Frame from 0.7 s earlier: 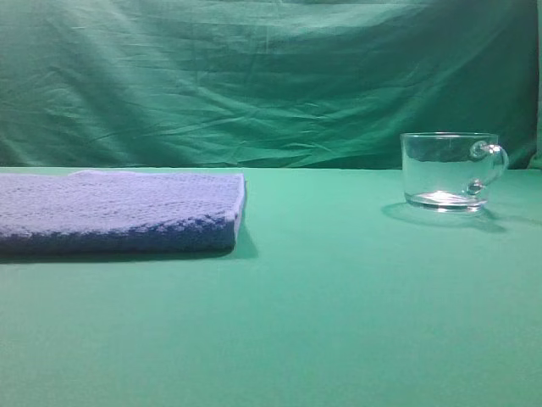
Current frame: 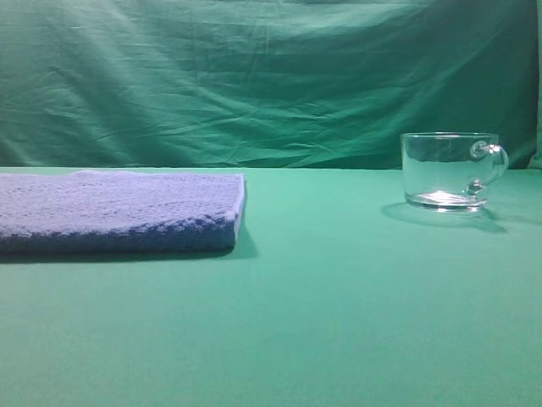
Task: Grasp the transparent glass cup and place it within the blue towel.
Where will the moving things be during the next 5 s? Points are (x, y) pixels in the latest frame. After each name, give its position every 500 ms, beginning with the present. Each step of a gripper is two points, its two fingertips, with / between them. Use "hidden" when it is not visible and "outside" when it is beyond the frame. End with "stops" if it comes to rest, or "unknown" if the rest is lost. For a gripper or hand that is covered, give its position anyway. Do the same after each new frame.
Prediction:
transparent glass cup: (452, 171) (452, 171) (452, 171) (452, 171) (452, 171) (452, 171) (450, 171) (446, 171) (367, 114) (269, 42) (150, 82)
black robot gripper: outside outside outside outside outside outside outside (467, 182)/(498, 180) (389, 120)/(415, 118) (292, 41)/(311, 41) (173, 84)/(190, 83)

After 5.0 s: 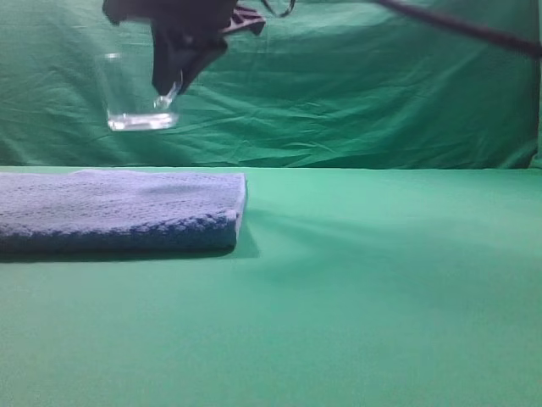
transparent glass cup: (139, 92) (140, 126) (141, 157) stops
black robot gripper: (162, 95)/(180, 94) (158, 92)/(189, 92) (163, 73)/(201, 74) outside outside outside outside outside outside outside outside

